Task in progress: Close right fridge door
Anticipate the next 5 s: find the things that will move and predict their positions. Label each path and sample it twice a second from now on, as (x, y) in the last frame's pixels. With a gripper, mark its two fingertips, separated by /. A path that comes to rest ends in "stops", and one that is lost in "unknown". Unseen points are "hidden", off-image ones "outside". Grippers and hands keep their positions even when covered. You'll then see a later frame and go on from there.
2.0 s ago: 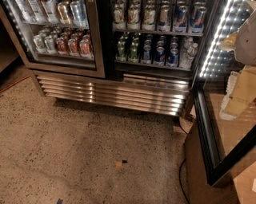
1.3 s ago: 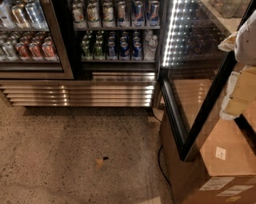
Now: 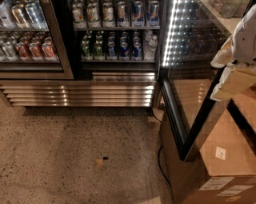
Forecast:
steel-framed glass fridge door: (204, 64) (204, 64) (202, 60) (200, 57) stops
robot gripper: (212, 64)/(212, 98) (211, 76)/(212, 84) (211, 78)/(212, 83) (209, 78)/(210, 83) (204, 76)/(205, 81) (209, 77)/(210, 81) (214, 78)/(215, 82) (217, 78)/(218, 82) (225, 76)/(226, 80) (230, 76)/(232, 81) (225, 81)/(227, 86)

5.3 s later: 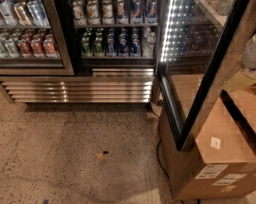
steel-framed glass fridge door: (200, 57) (200, 57) (200, 57) (191, 56) (164, 54) (171, 59) (180, 65) (202, 66) (212, 68) (213, 71) (209, 73)
robot gripper: (222, 85)/(224, 89) (221, 83)/(222, 87) (220, 80)/(221, 85) (218, 81)/(219, 85) (212, 82)/(214, 86) (212, 82)/(214, 86) (212, 82)/(214, 86) (212, 82)/(214, 86) (212, 82)/(214, 86) (212, 83)/(213, 87) (214, 84)/(215, 88)

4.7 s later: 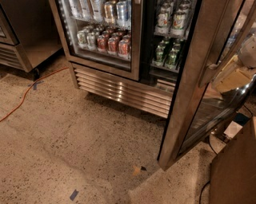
steel-framed glass fridge door: (213, 72) (207, 73) (202, 75) (200, 77) (198, 79) (200, 79) (202, 79) (204, 80) (204, 76) stops

